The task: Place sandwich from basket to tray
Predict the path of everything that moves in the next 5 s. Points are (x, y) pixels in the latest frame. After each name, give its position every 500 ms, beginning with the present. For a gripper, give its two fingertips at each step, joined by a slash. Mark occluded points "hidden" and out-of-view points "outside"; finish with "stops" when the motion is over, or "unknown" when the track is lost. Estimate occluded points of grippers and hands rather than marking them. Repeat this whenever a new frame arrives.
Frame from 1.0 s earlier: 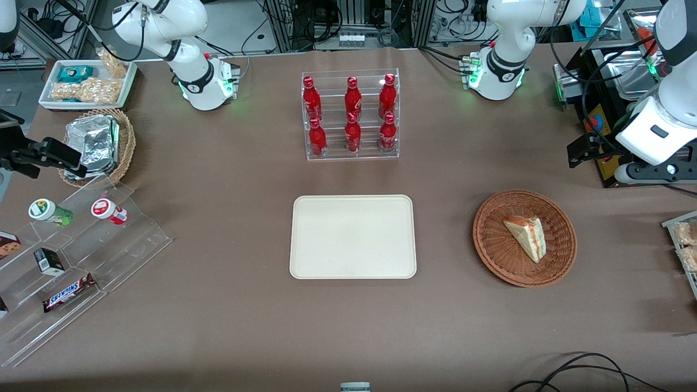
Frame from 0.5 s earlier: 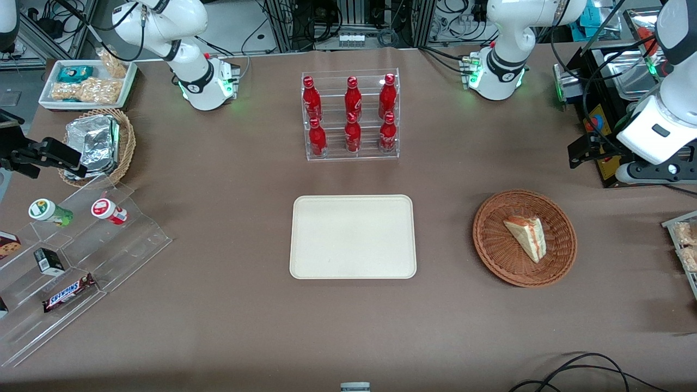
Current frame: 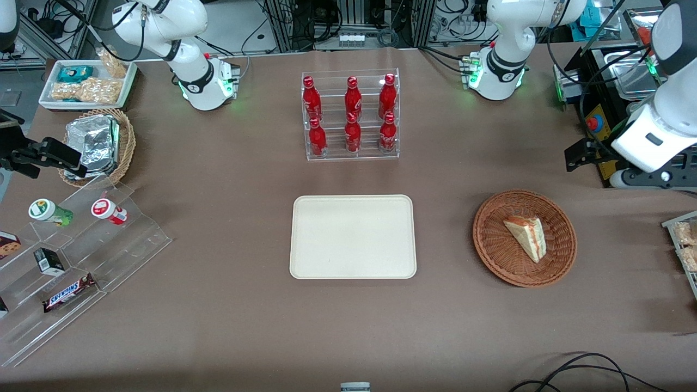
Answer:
triangular sandwich: (527, 236) (527, 236) (527, 236) (529, 234) (532, 231) (512, 230) (446, 234) (379, 237) (363, 237) (352, 236) (352, 236)
gripper: (570, 167)/(615, 168) (545, 197)/(584, 198) (531, 223)/(562, 217) (524, 238)/(544, 218) (525, 229)/(534, 219) (518, 224)/(524, 218) (427, 226)/(432, 225) (376, 223)/(380, 222) (354, 222)/(360, 221) (344, 223)/(364, 220) (360, 201)/(394, 193)

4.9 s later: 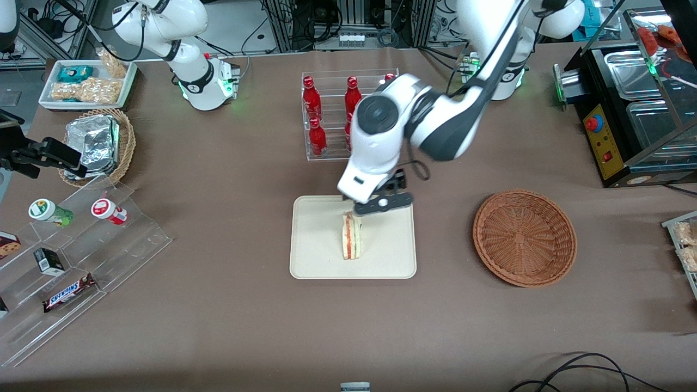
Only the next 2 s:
gripper: (356, 201)/(390, 194) (418, 207)/(454, 198) (482, 199)/(519, 192) (526, 164)/(566, 161) (555, 163)/(597, 162)

